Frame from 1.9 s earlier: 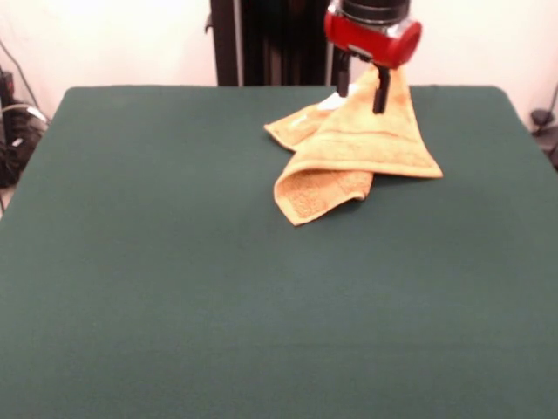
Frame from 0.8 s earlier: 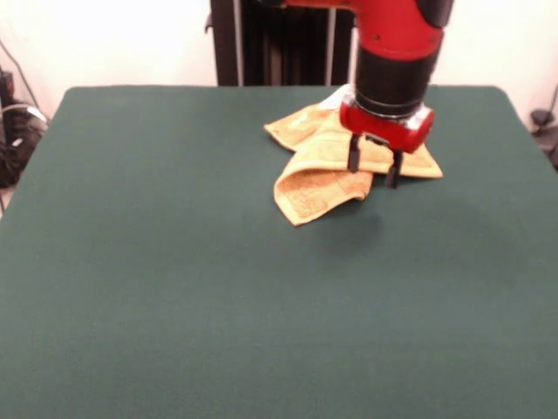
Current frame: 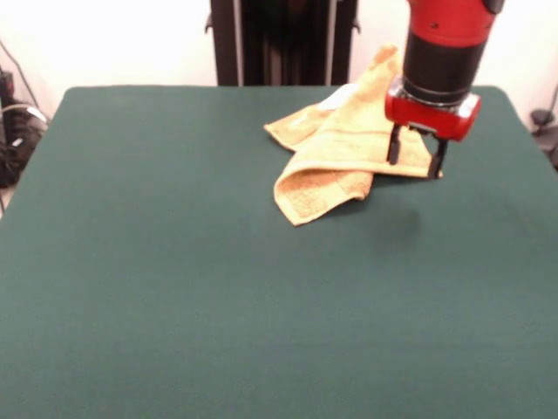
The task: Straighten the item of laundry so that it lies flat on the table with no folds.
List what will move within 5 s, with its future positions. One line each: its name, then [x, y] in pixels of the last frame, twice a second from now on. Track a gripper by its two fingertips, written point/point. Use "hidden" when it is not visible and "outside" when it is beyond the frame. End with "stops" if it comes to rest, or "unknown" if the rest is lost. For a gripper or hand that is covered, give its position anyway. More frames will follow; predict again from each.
gripper: [430, 174]/[400, 163] [439, 169]/[408, 159] [447, 176]/[417, 166] [449, 189]/[420, 180] [448, 189]/[420, 181] [447, 183]/[419, 174] [443, 151]/[412, 143] [432, 147]/[402, 138] [426, 154]/[398, 145] [437, 158]/[410, 150] [436, 163]/[410, 155]

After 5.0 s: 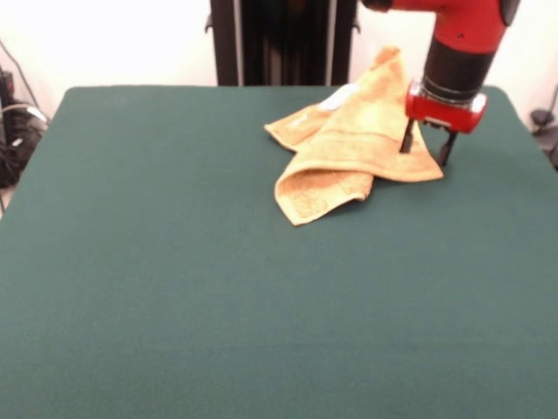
orange towel: [357, 143] [364, 143] [367, 142] [368, 142] [368, 143] [373, 144] [398, 148] [412, 173] [418, 197] [440, 217] [449, 223]
gripper: [436, 163]/[410, 154] [436, 165]/[425, 161] [432, 164]/[432, 164] [431, 164]/[431, 164] [433, 164]/[433, 164] [444, 166]/[444, 166] [495, 154]/[495, 154] [542, 114]/[542, 114] [542, 149]/[542, 149] [533, 208]/[510, 203] [506, 227]/[469, 216]

